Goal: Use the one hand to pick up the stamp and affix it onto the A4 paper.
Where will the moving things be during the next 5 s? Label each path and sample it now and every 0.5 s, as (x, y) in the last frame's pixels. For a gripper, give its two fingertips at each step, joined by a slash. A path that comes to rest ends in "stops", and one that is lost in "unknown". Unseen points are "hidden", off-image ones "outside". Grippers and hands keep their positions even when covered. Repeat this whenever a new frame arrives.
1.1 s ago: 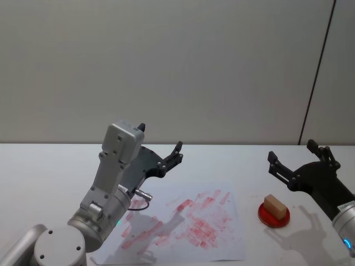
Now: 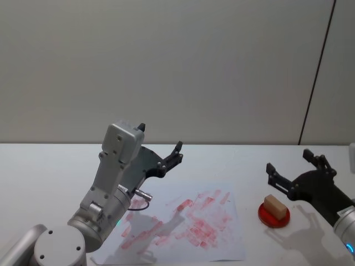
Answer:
wooden block stamp: (275, 207) (275, 207) (275, 207) (276, 206) (275, 205) (266, 197) (247, 196) (234, 208) (233, 221) (233, 231) (233, 235)
robot's right gripper: (267, 173)/(300, 160) (264, 194)/(294, 178) (261, 209)/(288, 192) (265, 215)/(283, 203) (271, 213)/(277, 209) (265, 202)/(271, 198) (243, 202)/(249, 197) (231, 218)/(236, 212) (232, 230)/(237, 224) (232, 241)/(237, 235) (231, 247)/(236, 240)

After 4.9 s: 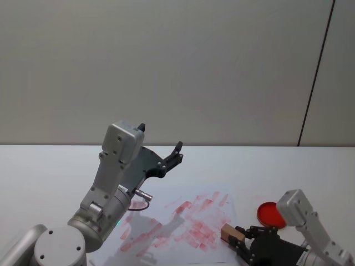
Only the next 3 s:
wooden block stamp: (233, 235) (232, 236) (246, 201) (263, 185) (275, 193) (272, 201) (272, 205)
robot's right gripper: (232, 246)/(236, 240) (232, 246)/(236, 240) (244, 205)/(249, 200) (263, 191)/(269, 186) (271, 201)/(277, 197) (270, 208)/(275, 204) (264, 211)/(277, 200)

